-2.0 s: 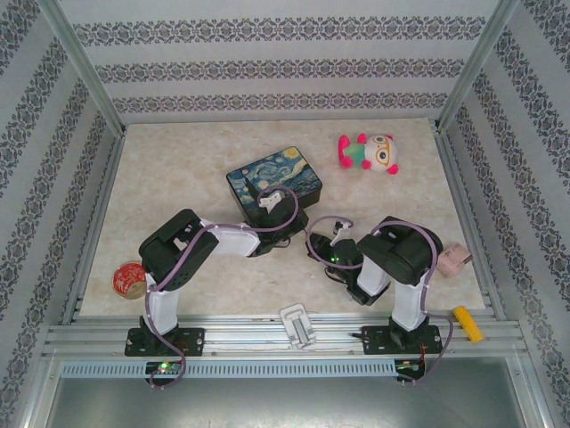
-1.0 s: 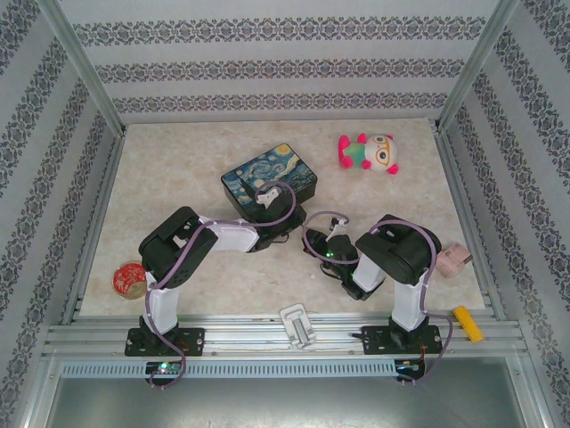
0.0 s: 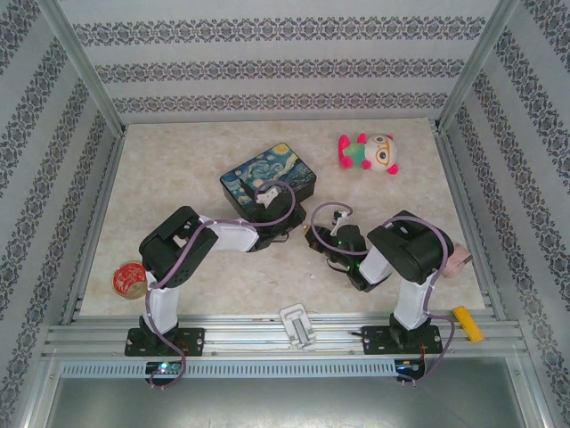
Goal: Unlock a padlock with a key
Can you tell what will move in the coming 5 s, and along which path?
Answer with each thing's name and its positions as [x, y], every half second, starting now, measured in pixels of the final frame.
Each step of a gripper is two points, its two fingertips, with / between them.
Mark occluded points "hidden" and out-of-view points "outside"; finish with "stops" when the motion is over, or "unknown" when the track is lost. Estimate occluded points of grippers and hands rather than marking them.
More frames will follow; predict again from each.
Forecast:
small silver key: [305, 226] [305, 225] [305, 224] [305, 222] [307, 221] [312, 223] [311, 220] [309, 222] [316, 220] [318, 220] [328, 221]
robot's right gripper: [308, 226]/[308, 226] [308, 225]/[308, 225] [309, 223]/[309, 223] [308, 223]/[308, 223] [311, 221]/[311, 221] [319, 224]/[319, 224] [317, 221]/[317, 221] [313, 223]/[314, 223] [321, 221]/[321, 221] [323, 224]/[323, 224] [333, 222]/[333, 223]

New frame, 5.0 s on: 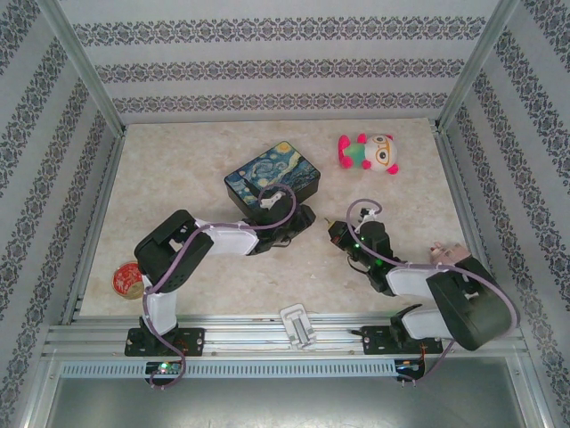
small silver key: [328, 221] [341, 221] [339, 221] [338, 221] [338, 221] [338, 221] [335, 219] [329, 225] [322, 231] stops
robot's left gripper: [301, 225]/[314, 215] [295, 230]/[312, 221] [293, 225]/[316, 214] [292, 215]/[309, 208] [291, 216]/[305, 210] [293, 216]/[302, 213] [296, 216]/[303, 214] [305, 222]/[312, 219] [310, 222]/[316, 218] stops
robot's right gripper: [333, 223]/[333, 223] [346, 221]/[346, 222] [341, 221]/[341, 221] [341, 221]/[341, 221] [341, 221]/[341, 221] [341, 221]/[341, 221] [340, 221]/[340, 221] [329, 234]/[329, 234] [326, 234]/[326, 234] [324, 232]/[324, 232] [322, 231]/[322, 231]

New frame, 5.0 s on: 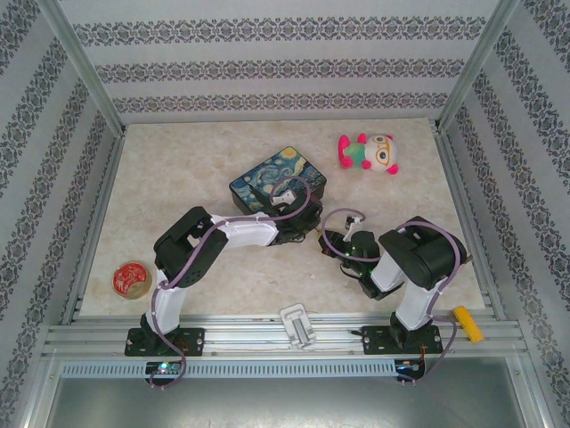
small silver key: [318, 231] [317, 229] [318, 226] [319, 225] [319, 224] [320, 222] [319, 219] [319, 219] [319, 219] stops

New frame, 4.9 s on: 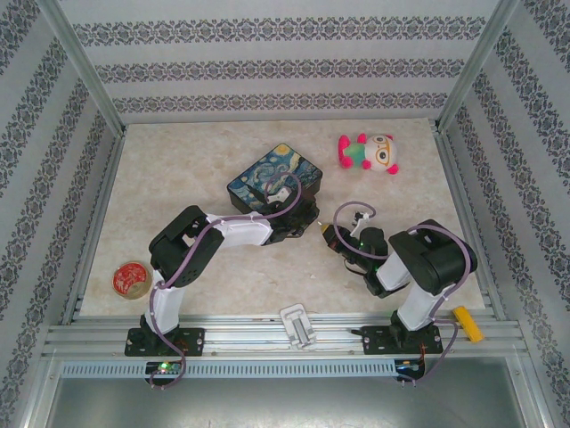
small silver key: [321, 224] [319, 223] [318, 224] [318, 223] [317, 222] [315, 220] [314, 216] [313, 215] [312, 214] [313, 210] [316, 205]
robot's right gripper: [325, 225]/[325, 225] [323, 224]/[324, 224] [323, 225]/[323, 225] [322, 224]/[322, 224] [321, 223]/[322, 224] [318, 221]/[318, 221] [317, 218]/[317, 218] [313, 215]/[314, 215] [313, 212]/[313, 213] [315, 204]/[315, 205] [317, 205]/[317, 205]

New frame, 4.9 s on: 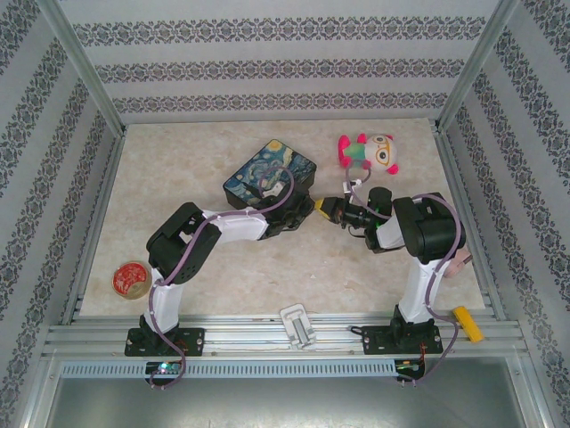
small silver key: [314, 205] [324, 206] [334, 207] [344, 208] [339, 206] [335, 204] [330, 203] [327, 203] [327, 203] [327, 207] [322, 227]
robot's left gripper: [310, 208]/[314, 203] [315, 215]/[319, 210] [312, 221]/[323, 210] [299, 223]/[322, 207] [309, 203]/[322, 200] [325, 202]/[331, 213] [330, 205]/[334, 215] [330, 204]/[333, 211] [329, 208]/[329, 208] [324, 222]/[324, 223] [321, 232]/[321, 232]
robot's right gripper: [315, 202]/[315, 202] [328, 218]/[328, 218] [337, 213]/[337, 213] [352, 200]/[352, 200] [354, 200]/[355, 200] [342, 196]/[342, 196] [334, 196]/[335, 196] [332, 198]/[332, 198] [330, 200]/[331, 201] [331, 202]/[334, 204] [327, 223]/[329, 222]

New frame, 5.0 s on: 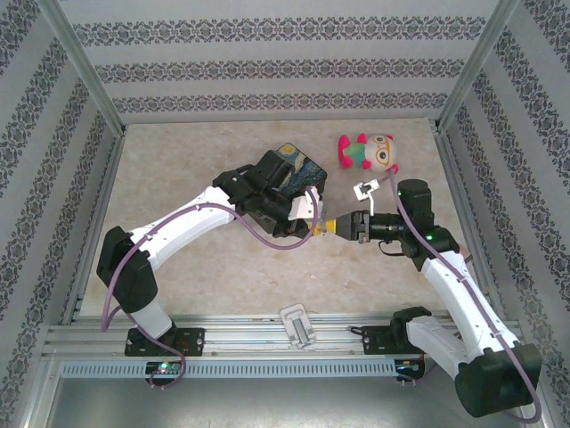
small silver key: [322, 227] [315, 235] [313, 235] [318, 231] [329, 229] [348, 230] [357, 230] stops
robot's left gripper: [321, 232]/[321, 232] [317, 238]/[317, 238] [317, 238]/[317, 238] [315, 235]/[314, 239] [293, 194]/[309, 220] [304, 209]/[336, 211] [307, 213]/[338, 207] [301, 210]/[325, 204] [284, 218]/[303, 212] [289, 212]/[309, 207] [291, 212]/[305, 208]
robot's right gripper: [327, 223]/[329, 222] [321, 233]/[324, 231] [319, 235]/[320, 234] [318, 234]/[319, 234] [340, 230]/[340, 230] [356, 232]/[356, 232] [364, 231]/[364, 231] stops

